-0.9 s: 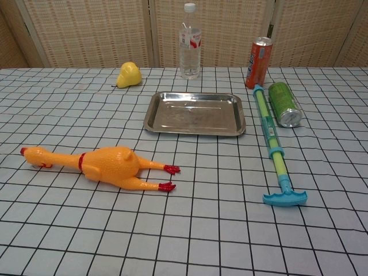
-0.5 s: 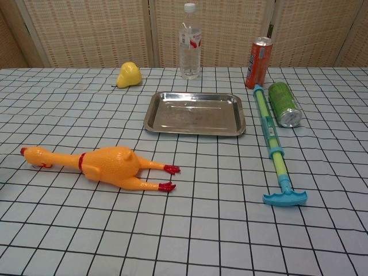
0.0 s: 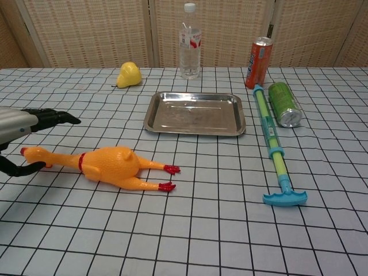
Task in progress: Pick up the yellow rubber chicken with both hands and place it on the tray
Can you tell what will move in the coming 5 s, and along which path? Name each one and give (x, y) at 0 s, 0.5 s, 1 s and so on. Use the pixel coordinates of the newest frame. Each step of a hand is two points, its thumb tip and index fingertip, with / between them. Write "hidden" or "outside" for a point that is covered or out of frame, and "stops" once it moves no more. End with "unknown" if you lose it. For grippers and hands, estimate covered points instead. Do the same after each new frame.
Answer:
yellow rubber chicken: (105, 166) (105, 166) (105, 166) (110, 162) (127, 152) (153, 149) (187, 140) (195, 139) (195, 133) (195, 131) (203, 132)
left robot hand: (45, 164)/(80, 122) (59, 174)/(92, 139) (71, 172)/(95, 148) (78, 158)/(92, 144) (91, 151)/(105, 135) (116, 148)/(128, 132) (145, 143)/(156, 125) (154, 139)/(164, 122) (154, 136)/(162, 117) (154, 135)/(162, 116) (161, 136)/(169, 116)
right robot hand: outside outside outside outside (343, 177)/(310, 100) (277, 183)/(227, 106) (242, 173)/(204, 111) (225, 163)/(198, 114) (221, 154)/(197, 109) (225, 157)/(196, 105) (229, 162)/(193, 104)

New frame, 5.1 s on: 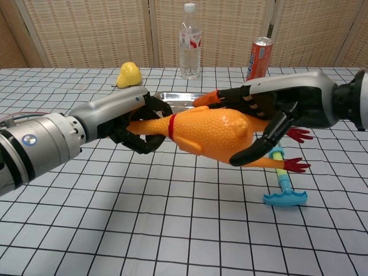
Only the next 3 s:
yellow rubber chicken: (206, 132) (210, 128) (212, 126) (178, 114) (178, 110) (193, 105) (193, 101)
left robot hand: (163, 136)/(171, 117) (167, 133)/(173, 113) (167, 132)/(174, 112) (142, 122)/(147, 104) (151, 118)/(153, 102) (168, 114)/(171, 98) (182, 107)/(188, 78)
right robot hand: (230, 162)/(193, 104) (216, 137)/(187, 103) (223, 136)/(193, 101) (292, 113)/(247, 37) (355, 123)/(325, 55) (367, 136)/(342, 76) (367, 131)/(348, 73)

